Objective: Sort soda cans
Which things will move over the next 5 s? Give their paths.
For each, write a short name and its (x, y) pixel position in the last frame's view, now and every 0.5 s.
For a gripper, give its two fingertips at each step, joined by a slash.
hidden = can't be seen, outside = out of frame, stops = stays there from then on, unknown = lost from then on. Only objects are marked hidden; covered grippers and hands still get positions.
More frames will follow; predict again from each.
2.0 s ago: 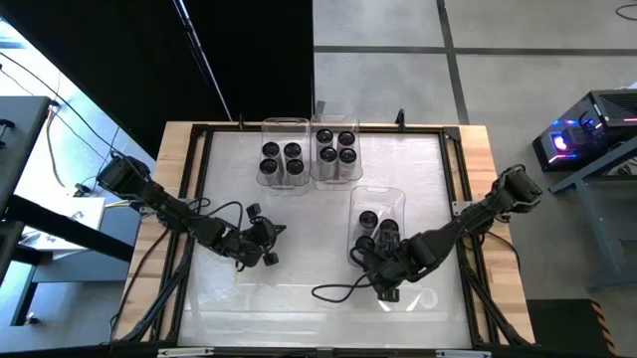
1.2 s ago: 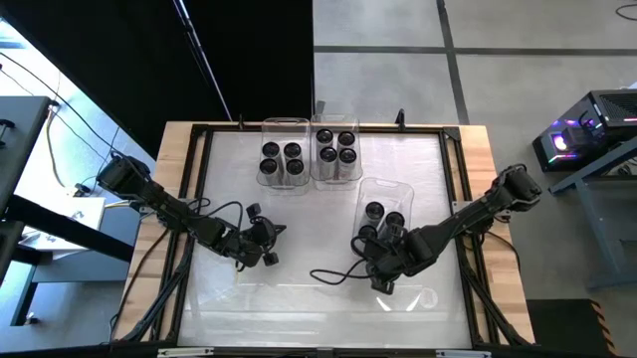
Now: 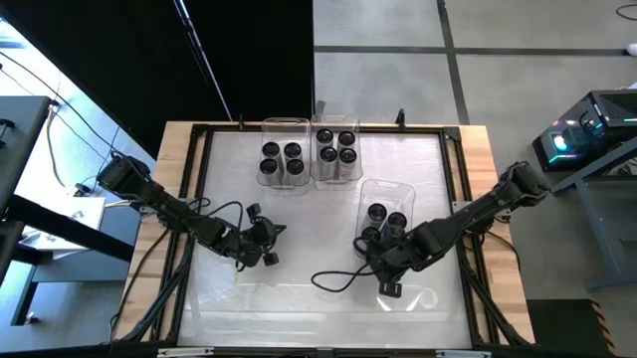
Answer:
clear plastic bin: (384, 221) (384, 221) (384, 221) (384, 221) (384, 221) (384, 221) (384, 221) (384, 221) (384, 219) (384, 205) (385, 188)
silver soda can with black top: (386, 246) (386, 246) (386, 246) (386, 246) (385, 246) (384, 248) (384, 249) (384, 249) (384, 246) (386, 231) (388, 212)
robot's right gripper: (377, 272)/(378, 262) (389, 254)/(391, 245) (419, 234)/(419, 233) (414, 242)/(414, 242) (400, 248)/(400, 247) (388, 245)/(388, 245) (400, 268)/(402, 262) (394, 267)/(396, 259) (391, 262)/(392, 260) (397, 245)/(397, 245) (401, 224)/(401, 224)

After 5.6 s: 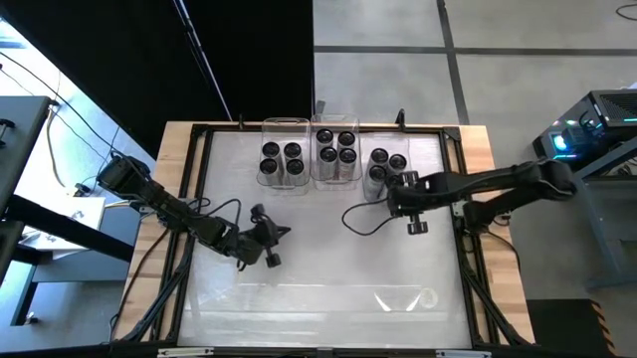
clear plastic bin: (385, 168) (383, 155) stops
silver soda can with black top: (390, 190) (387, 174) (387, 169) stops
robot's left gripper: (289, 229)/(289, 229) (289, 227)/(289, 227) (268, 205)/(268, 205) (268, 204)/(268, 204) (275, 199)/(275, 199) (280, 197)/(280, 197) (285, 191)/(285, 191) (277, 207)/(277, 207) (267, 195)/(267, 195) (265, 178)/(265, 178) (264, 183)/(264, 183)
robot's right gripper: (401, 204)/(401, 204) (395, 189)/(395, 189) (395, 183)/(395, 182) (390, 180)/(390, 172) (388, 188)/(388, 181) (391, 208)/(392, 200) (388, 201)/(390, 194) (387, 218)/(388, 211) (401, 214)/(399, 208) (406, 205)/(406, 205) (404, 203)/(404, 203)

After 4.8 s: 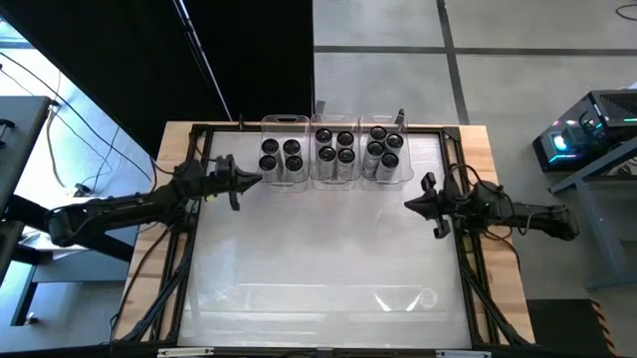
robot's left gripper: (263, 177)/(263, 177) (262, 196)/(262, 196) (254, 202)/(254, 202) (250, 204)/(250, 204) (251, 206)/(251, 206) (251, 206)/(251, 206) (251, 198)/(251, 198) stops

